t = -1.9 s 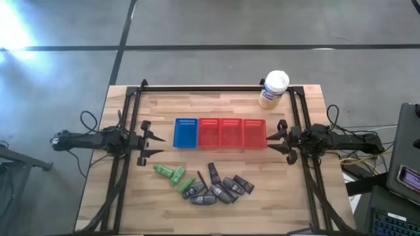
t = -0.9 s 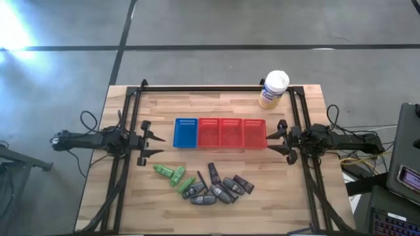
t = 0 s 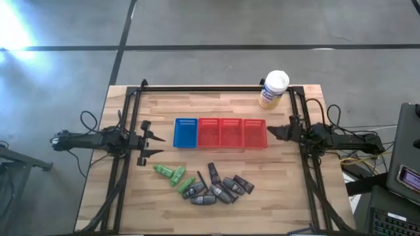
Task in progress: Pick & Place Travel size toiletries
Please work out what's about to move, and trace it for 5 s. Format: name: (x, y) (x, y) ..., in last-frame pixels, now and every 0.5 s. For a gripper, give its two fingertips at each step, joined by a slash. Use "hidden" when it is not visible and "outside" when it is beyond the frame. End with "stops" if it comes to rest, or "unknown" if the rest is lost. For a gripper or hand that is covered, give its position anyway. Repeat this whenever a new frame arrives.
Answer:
black tube: (244, 184) (244, 184) (244, 184) (244, 184) (246, 184) (251, 173) (255, 136) (255, 130) (255, 134) stops
robot's left gripper: (166, 142)/(165, 150) (166, 142)/(165, 150) (166, 142)/(165, 150) (166, 142)/(165, 150) (166, 142)/(165, 150) (166, 142)/(165, 150) (166, 142)/(165, 150) (164, 138)/(161, 144) (165, 134)/(162, 136) (160, 139)/(161, 144) (162, 155)/(160, 164)
robot's right gripper: (268, 127)/(266, 128) (260, 145)/(260, 146) (250, 170)/(255, 166) (238, 182)/(243, 175) (237, 182)/(242, 175) (244, 171)/(248, 169) (253, 121)/(257, 121) (250, 129)/(255, 128) (241, 121)/(251, 118) (241, 123)/(252, 119) (240, 128)/(252, 123)

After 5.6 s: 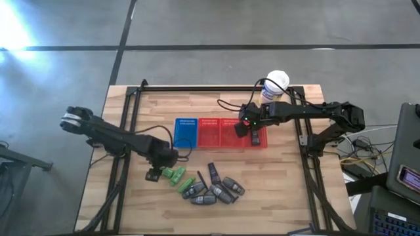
green tube: (164, 171) (167, 160) (170, 149) (176, 128) (184, 136) (191, 137) stops
robot's left gripper: (164, 163)/(161, 172) (167, 168)/(165, 177) (167, 164)/(169, 168) (178, 124)/(181, 123) (180, 131)/(187, 131) (176, 138)/(182, 140) (165, 153)/(171, 157) (167, 162)/(173, 166) (172, 172)/(180, 177) (171, 177)/(178, 183) (177, 164)/(182, 167)
robot's right gripper: (240, 128)/(252, 123) (241, 127)/(252, 120) (244, 121)/(254, 115) (245, 113)/(256, 109) (243, 113)/(255, 108) (243, 113)/(255, 107) (246, 115)/(259, 111) (252, 124)/(263, 117) stops

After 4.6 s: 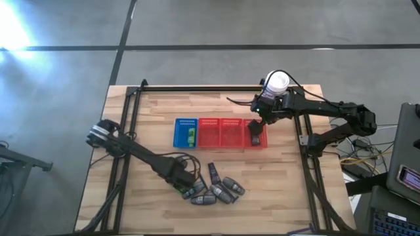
green tube: hidden (177, 176) hidden (184, 132) stops
grey roll-on deodorant: (234, 186) (234, 186) (234, 186) (234, 186) (234, 186) (234, 186) (236, 176) (236, 153) (232, 132) stops
robot's left gripper: (172, 177)/(177, 182) (179, 151)/(185, 153) (179, 126)/(185, 127) (178, 131)/(186, 133) (179, 126)/(186, 130) (178, 125)/(184, 131) (178, 124)/(183, 131) (177, 123)/(182, 130) (175, 122)/(180, 130) (170, 137)/(174, 144) (171, 162)/(177, 169)
robot's right gripper: (252, 125)/(263, 116) (253, 124)/(263, 115) (252, 126)/(263, 117) (249, 152)/(256, 140) (238, 180)/(245, 167) (227, 190)/(234, 176) (232, 184)/(237, 176) (228, 136)/(235, 134) (224, 132)/(233, 131) (226, 130)/(237, 126) (236, 138)/(248, 130)

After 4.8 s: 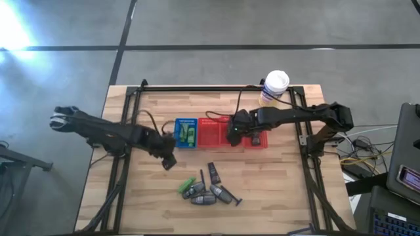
green tube: (186, 185) (186, 185) (186, 185) (184, 184) (185, 150) (185, 131) (186, 133) stops
robot's left gripper: (168, 152)/(173, 159) (179, 169)/(185, 176) (185, 176)/(192, 183) (186, 179)/(188, 182) (188, 129)/(191, 130) (183, 127)/(188, 128) (183, 127)/(189, 132) (179, 144)/(183, 151) (171, 147)/(174, 155) (168, 152)/(170, 160) (168, 152)/(170, 160)
robot's right gripper: (235, 136)/(246, 129) (240, 138)/(250, 128) (245, 138)/(255, 128) (253, 138)/(263, 130) (251, 138)/(263, 131) (245, 140)/(257, 132) (245, 156)/(255, 145) (233, 183)/(241, 171) (220, 201)/(228, 187) (219, 206)/(226, 193) (219, 200)/(223, 191)

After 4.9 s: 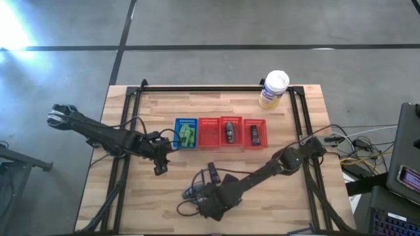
grey roll-on deodorant: (194, 190) (194, 190) (194, 190) (194, 190) (194, 190) (194, 190) (194, 190) (194, 190) (194, 190) (196, 190) (196, 179)
robot's left gripper: (168, 152)/(170, 160) (168, 151)/(170, 160) (170, 148)/(173, 156) (171, 148)/(174, 156) (172, 151)/(174, 159) (179, 160)/(180, 169) (184, 179)/(185, 187) (185, 189)/(186, 201) (188, 188)/(191, 202) (190, 187)/(191, 195) (191, 176)/(192, 184)
robot's right gripper: (219, 201)/(223, 192) (225, 183)/(231, 177) (228, 141)/(236, 139) (231, 133)/(241, 132) (225, 139)/(238, 134) (226, 172)/(235, 161) (237, 186)/(248, 177) (241, 187)/(251, 175) (240, 184)/(249, 173) (239, 185)/(247, 173) (218, 192)/(225, 182)

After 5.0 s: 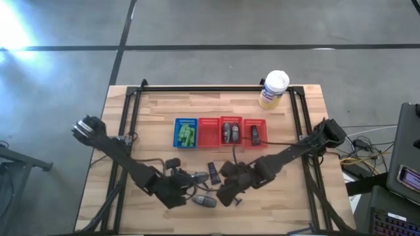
grey roll-on deodorant: (196, 179) (192, 170) (193, 169) (194, 168) (195, 168) (196, 167) (197, 165) (198, 165) (211, 158) (228, 148) hidden
robot's left gripper: (191, 176)/(192, 184) (186, 166)/(187, 174) (188, 165)/(190, 173) (194, 163)/(195, 171) (196, 161)/(197, 170) (197, 161)/(198, 170) (197, 159)/(198, 168) (197, 158)/(199, 166) (195, 158)/(197, 171) (181, 160)/(184, 173) (172, 156)/(176, 168)
robot's right gripper: (218, 192)/(225, 182) (203, 173)/(212, 168) (198, 171)/(207, 167) (197, 169)/(206, 165) (198, 167)/(205, 164) (199, 168)/(205, 166) (198, 166)/(207, 164) (198, 166)/(205, 164) (204, 162)/(210, 161) (228, 146)/(236, 144) (230, 129)/(238, 128)

